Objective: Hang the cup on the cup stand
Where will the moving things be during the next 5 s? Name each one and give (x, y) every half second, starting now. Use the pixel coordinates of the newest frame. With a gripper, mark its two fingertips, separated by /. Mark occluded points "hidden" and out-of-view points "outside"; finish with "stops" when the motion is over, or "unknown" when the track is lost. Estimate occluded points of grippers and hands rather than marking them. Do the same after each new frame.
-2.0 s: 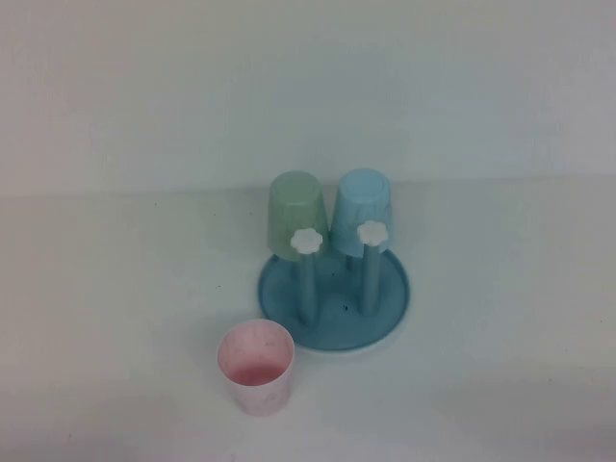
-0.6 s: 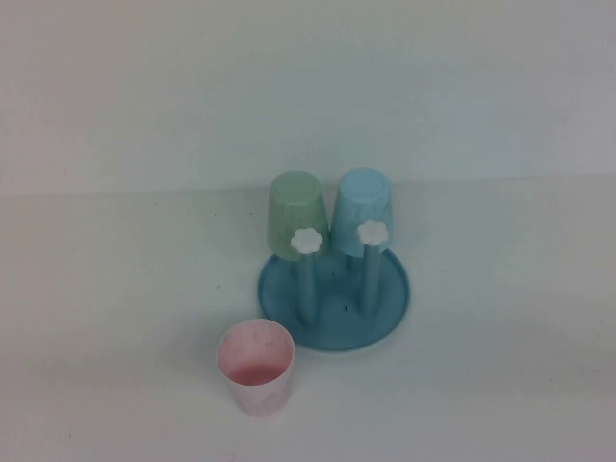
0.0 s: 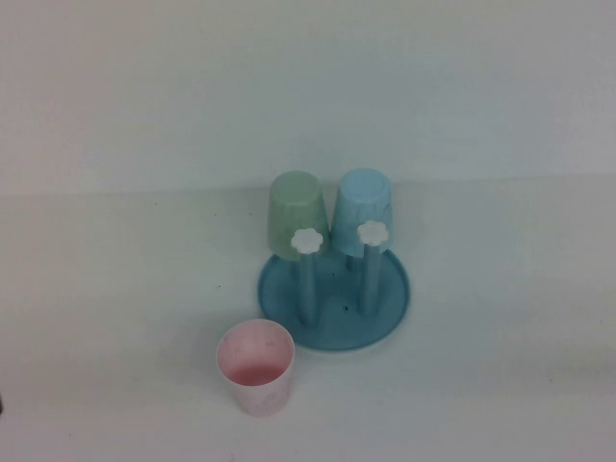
pink cup: (257, 367) (257, 367) (257, 367) (254, 369) (251, 371) (292, 296) (483, 359) (509, 361) (535, 362) (556, 364) (556, 362)
robot's left gripper: outside/(7, 392) (64, 324)/(104, 327) (161, 324)/(194, 330) (216, 328)/(248, 338) (236, 364)/(237, 364) (294, 290)/(294, 290) (460, 336)/(460, 336) (490, 355)/(490, 355) (542, 351)/(542, 351) (546, 352)/(546, 352) (540, 344)/(551, 349)
robot's right gripper: outside outside outside outside outside outside outside outside outside/(614, 348) (573, 450)/(578, 356) (572, 447)/(576, 359)

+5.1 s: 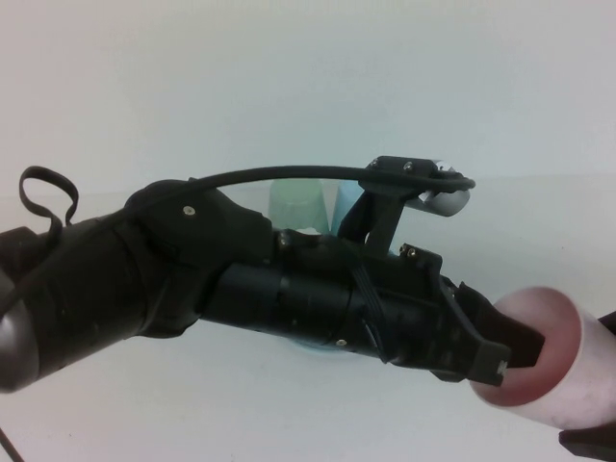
pink cup: (555, 362) (557, 361) (584, 352) (605, 344) (602, 343) (602, 348) (588, 321) (537, 276) (506, 295) (515, 288) (563, 275)
robot's left gripper: (536, 338)/(556, 346) (488, 313)/(510, 323) (515, 342)/(554, 377) (595, 351)/outside outside outside outside (549, 206)/(549, 206) (536, 246)/(536, 246) (511, 234)/(511, 234) (556, 204)/(556, 204)
robot's right gripper: (569, 447)/(573, 359) (574, 446)/(579, 358) (607, 448)/outside outside outside outside outside outside outside outside outside

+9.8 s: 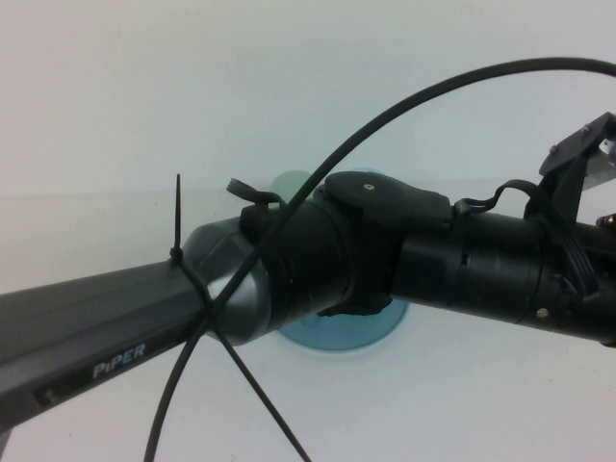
pink cup: hidden hidden hidden hidden (614, 178) (499, 151) (345, 184) (299, 204) (295, 235) (312, 267) (303, 269)
robot's left gripper: outside outside outside outside (286, 39)/(286, 39) (18, 142)/(18, 142) (2, 155)/(2, 155) (3, 156)/(3, 156) (4, 158)/(4, 158) (4, 158)/(4, 158) (2, 153)/(2, 153)
robot's right gripper: outside outside outside outside outside (444, 101)/(487, 86) (294, 180)/(322, 141) (262, 199)/(285, 158) (262, 236)/(283, 199) (263, 253)/(289, 209) (259, 240)/(287, 196)

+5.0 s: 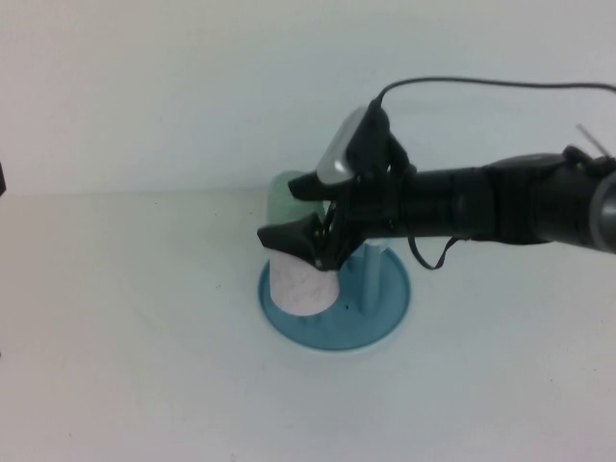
robot's left gripper: (2, 153)/(2, 153) (20, 200)/(20, 200) (52, 286)/(53, 286) (66, 313)/(66, 313) (71, 327)/(71, 327) (63, 334)/(64, 334) outside outside outside outside outside
robot's right gripper: (259, 240)/(287, 196) (301, 81)/(303, 76) (429, 169)/(429, 169) (556, 350)/(556, 350) (573, 346)/(573, 346) (547, 384)/(547, 384) outside outside outside outside outside

